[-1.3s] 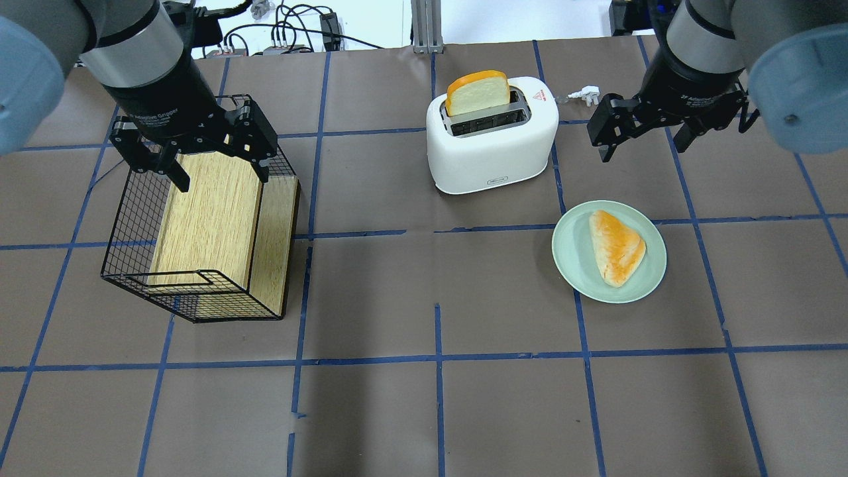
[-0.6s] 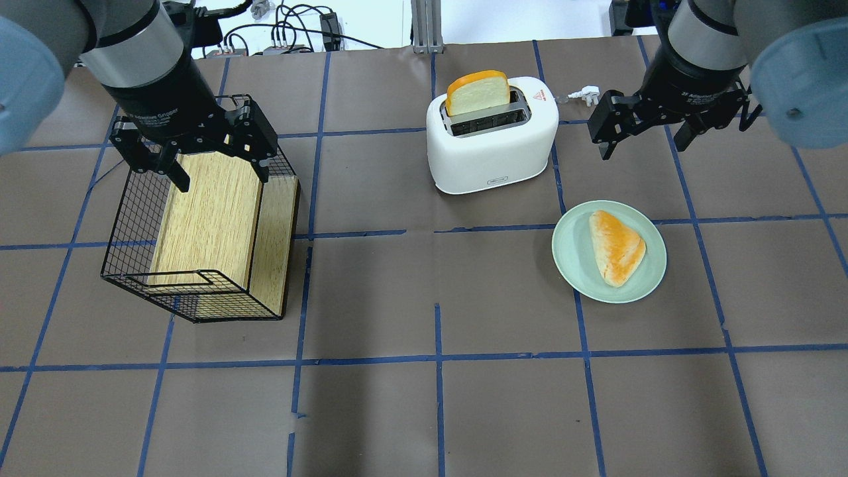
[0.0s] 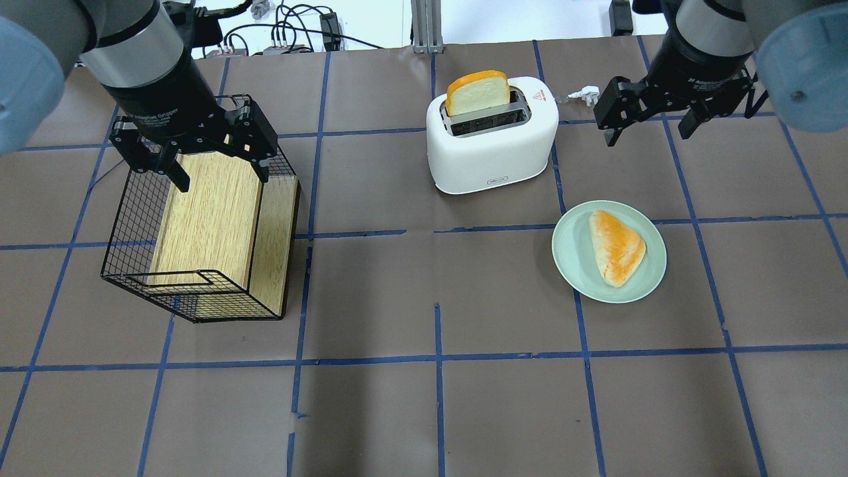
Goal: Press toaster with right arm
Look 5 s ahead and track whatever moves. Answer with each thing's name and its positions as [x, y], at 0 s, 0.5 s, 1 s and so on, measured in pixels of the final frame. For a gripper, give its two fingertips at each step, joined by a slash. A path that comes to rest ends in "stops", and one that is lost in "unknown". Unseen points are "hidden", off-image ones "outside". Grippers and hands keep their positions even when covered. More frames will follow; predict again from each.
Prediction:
right gripper: [610, 144]/[684, 136] [609, 109]/[637, 106] [585, 70]/[591, 70] [574, 57]/[579, 57] [573, 61]/[578, 61] [569, 75]/[574, 75] [564, 88]/[570, 88] [563, 94]/[569, 94] [561, 101]/[566, 101] [558, 109]/[563, 109] [557, 113]/[563, 113]

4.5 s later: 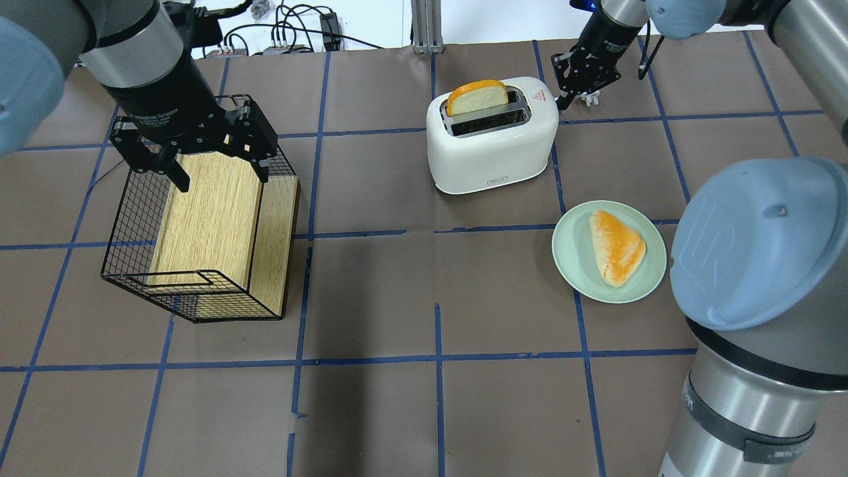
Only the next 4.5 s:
right gripper: [558, 109]/[563, 109] [557, 113]/[563, 113] [557, 118]/[562, 118] [564, 105]/[569, 105] [589, 67]/[611, 66] [594, 67]/[639, 59] [593, 77]/[661, 61] [594, 99]/[668, 82] [596, 123]/[671, 107] [598, 147]/[674, 133]

